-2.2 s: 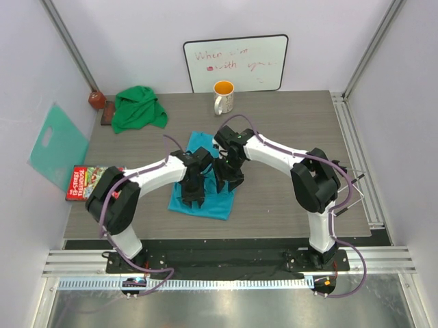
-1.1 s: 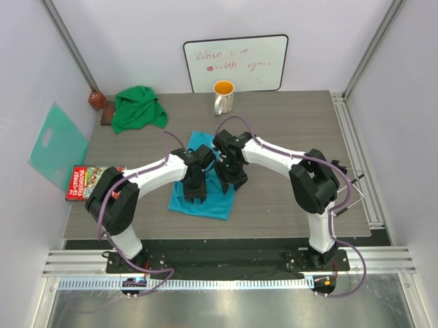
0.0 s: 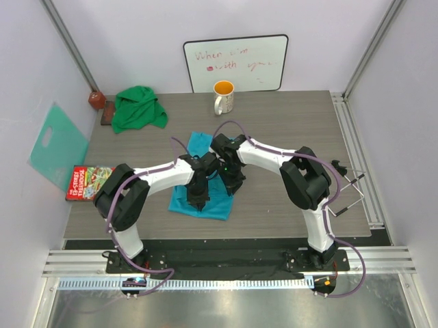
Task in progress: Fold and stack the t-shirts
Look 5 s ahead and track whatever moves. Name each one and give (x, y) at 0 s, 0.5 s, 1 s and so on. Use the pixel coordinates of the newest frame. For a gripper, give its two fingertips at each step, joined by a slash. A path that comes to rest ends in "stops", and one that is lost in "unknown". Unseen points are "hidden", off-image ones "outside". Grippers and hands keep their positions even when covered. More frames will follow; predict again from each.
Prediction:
robot's left gripper: (200, 209)/(200, 209) (200, 210)/(200, 210) (200, 210)/(200, 210) (200, 210)/(201, 210) (199, 203)/(203, 203) (192, 192)/(194, 191) (185, 193)/(187, 193) (183, 194)/(187, 194) (184, 195)/(185, 195) (183, 196)/(183, 196) (179, 176)/(179, 176)
robot's right gripper: (230, 194)/(231, 194) (222, 181)/(223, 181) (233, 171)/(236, 171) (235, 158)/(241, 158) (229, 185)/(229, 185) (225, 190)/(225, 190) (224, 199)/(224, 199) (223, 201)/(223, 201) (223, 202)/(223, 202) (223, 203)/(223, 203) (221, 206)/(221, 206)

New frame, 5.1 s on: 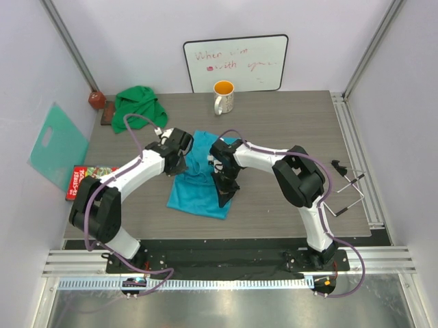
blue t-shirt: (207, 175) (207, 175) (207, 175) (207, 175) (207, 175) (207, 175) (207, 175) (214, 175) (222, 174) stops
robot's left gripper: (178, 172)/(178, 172) (181, 145)/(181, 145) (177, 151)/(178, 150) (173, 166)/(173, 166) (181, 169)/(181, 169) (186, 168)/(186, 168) (184, 170)/(184, 170) (180, 182)/(181, 181) (173, 175)/(184, 172) (186, 202)/(196, 197) (196, 207)/(205, 202)
robot's right gripper: (221, 206)/(221, 206) (221, 203)/(221, 203) (222, 191)/(222, 191) (221, 182)/(221, 182) (223, 171)/(223, 171) (225, 173)/(225, 173) (228, 176)/(228, 176) (233, 169)/(235, 168) (241, 151)/(248, 151) (251, 182)/(259, 182) (253, 196)/(261, 196)

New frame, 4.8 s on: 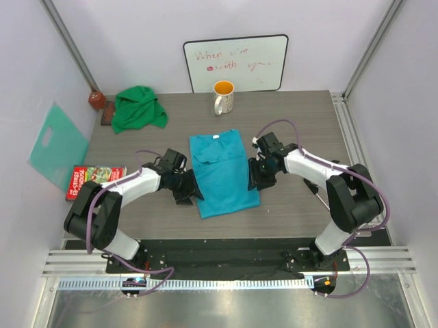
blue t-shirt: (222, 174) (222, 174) (222, 174) (222, 176) (220, 169) (217, 158) (216, 148) (215, 140) (215, 133) (217, 130) (219, 127)
robot's left gripper: (193, 203)/(203, 198) (198, 208)/(207, 203) (203, 211)/(212, 207) (206, 213)/(208, 212) (203, 202)/(203, 202) (196, 183)/(196, 183) (192, 153)/(192, 153) (192, 144)/(192, 143) (193, 133)/(195, 130) (199, 122)/(200, 122) (195, 116)/(195, 116)
robot's right gripper: (249, 189)/(257, 189) (255, 198)/(264, 198) (251, 201)/(258, 202) (251, 206)/(251, 206) (248, 196)/(248, 196) (242, 168)/(242, 168) (236, 145)/(236, 145) (231, 138)/(231, 138) (232, 127)/(233, 128) (228, 125)/(228, 125) (236, 113)/(236, 113)

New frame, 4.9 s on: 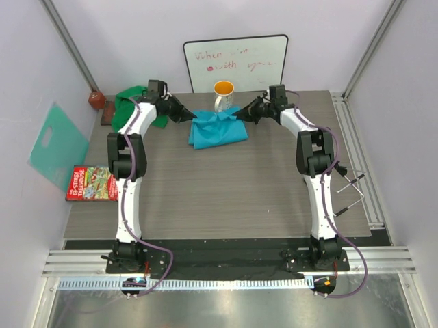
robot's left gripper: (196, 117)/(196, 117) (194, 114)/(194, 114) (195, 117)/(196, 115) (187, 119)/(189, 114) (198, 104)/(198, 104) (225, 137)/(225, 137) (222, 137)/(222, 137) (216, 146)/(216, 146) (213, 148)/(213, 148) (212, 127)/(212, 127) (207, 140)/(207, 140)
robot's right gripper: (234, 116)/(234, 116) (236, 109)/(236, 109) (236, 109)/(236, 110) (237, 108)/(237, 111) (246, 104)/(246, 106) (243, 108)/(244, 110) (233, 116)/(233, 117) (231, 129)/(232, 130) (231, 129)/(232, 130) (230, 130)/(231, 131) (228, 135)/(229, 136)

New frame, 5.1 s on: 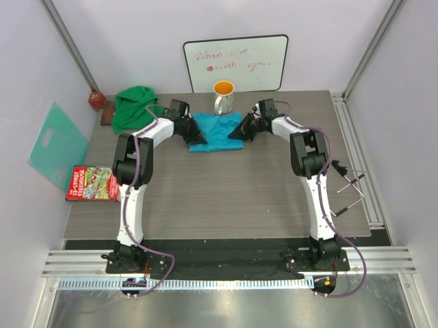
blue t-shirt: (216, 133) (213, 150) (212, 161) (212, 161) (211, 161) (209, 160) (211, 161) (214, 161) stops
robot's left gripper: (207, 143)/(207, 143) (204, 170)/(204, 170) (206, 146)/(208, 145) (201, 148)/(203, 147) (196, 153)/(198, 152) (193, 153)/(195, 152) (188, 155)/(190, 154) (180, 162)/(182, 161) (180, 164)/(186, 159) (186, 167)/(192, 161) (189, 170)/(194, 164)
robot's right gripper: (228, 138)/(229, 138) (233, 157)/(234, 157) (229, 140)/(230, 140) (228, 140)/(228, 140) (223, 145)/(224, 145) (222, 149)/(222, 149) (225, 148)/(225, 149) (230, 150)/(231, 151) (229, 133)/(231, 136) (218, 158)/(219, 159) (218, 168)/(219, 169)

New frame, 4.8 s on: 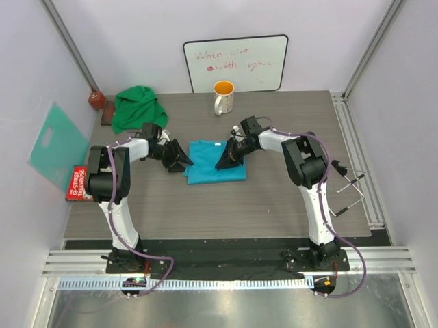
blue t-shirt: (216, 162) (218, 162) (220, 163) (210, 165) (200, 167) (191, 168) (182, 167) (173, 167) (162, 164) (147, 158) (139, 154)
robot's left gripper: (187, 170)/(193, 164) (193, 172)/(198, 166) (205, 175)/(208, 171) (202, 176)/(204, 175) (191, 180)/(193, 179) (172, 178)/(173, 177) (155, 176)/(156, 175) (155, 179)/(157, 178) (150, 175)/(152, 174) (134, 161)/(136, 160) (120, 163)/(122, 162)
robot's right gripper: (217, 167)/(218, 168) (218, 168)/(219, 169) (218, 169)/(219, 170) (221, 167)/(222, 169) (231, 150)/(232, 151) (234, 151)/(236, 152) (235, 154)/(237, 155) stops

